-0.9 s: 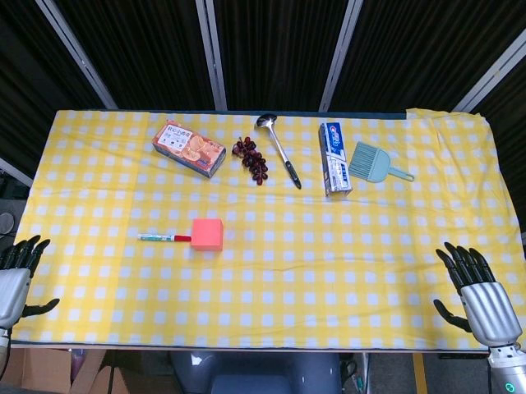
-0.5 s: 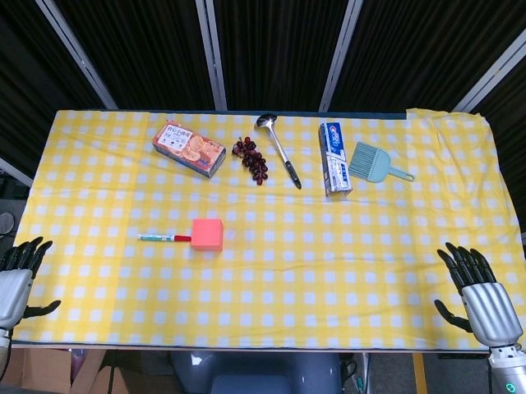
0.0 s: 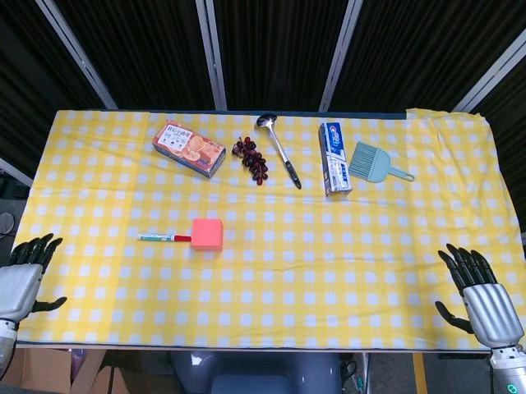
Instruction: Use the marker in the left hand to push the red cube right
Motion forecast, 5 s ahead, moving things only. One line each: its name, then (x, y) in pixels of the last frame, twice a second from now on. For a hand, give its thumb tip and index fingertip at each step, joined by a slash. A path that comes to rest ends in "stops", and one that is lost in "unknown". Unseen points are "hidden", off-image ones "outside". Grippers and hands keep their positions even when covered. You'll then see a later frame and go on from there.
white marker with red cap: (164, 238) (164, 238) (164, 238) (164, 238) (164, 238) (164, 239) (161, 233) (171, 236) (180, 235) (189, 235) (201, 236)
red cube: (207, 235) (207, 235) (207, 235) (207, 235) (207, 235) (207, 235) (207, 235) (212, 235) (221, 235) (230, 235) (242, 237)
left robot hand: (67, 298)/(62, 239) (102, 261)/(102, 233) (142, 243)/(144, 227) (158, 242)/(159, 230) (160, 241)/(161, 233) (160, 241)/(161, 235) (156, 236)/(157, 230) (170, 239)/(171, 232) (179, 238)/(179, 232) (188, 238)/(188, 231) (198, 239)/(199, 232)

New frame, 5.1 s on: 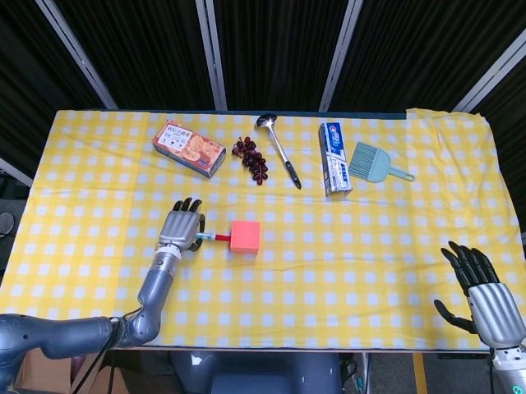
white marker with red cap: (205, 236) (196, 237) (209, 237) (225, 235) (242, 241) (253, 242) (267, 245) (270, 246) (249, 241) (210, 239) (178, 245)
red cube: (245, 237) (244, 237) (249, 238) (265, 239) (283, 244) (294, 246) (308, 248) (313, 249) stops
left robot hand: (201, 239)/(201, 232) (192, 240)/(192, 234) (206, 240)/(206, 233) (221, 238)/(221, 232) (237, 242)/(238, 236) (249, 244)/(250, 238) (262, 248)/(263, 241) (265, 248)/(267, 242) (245, 243)/(246, 237) (205, 242)/(207, 235) (173, 247)/(174, 240)
right robot hand: (435, 300)/(441, 249) (434, 300)/(441, 249) (436, 300)/(443, 249) (436, 301)/(444, 249) (437, 300)/(446, 248) (437, 300)/(446, 247) (437, 300)/(447, 247) (440, 300)/(450, 247) (441, 300)/(453, 247) (439, 299)/(449, 247) (435, 299)/(444, 247)

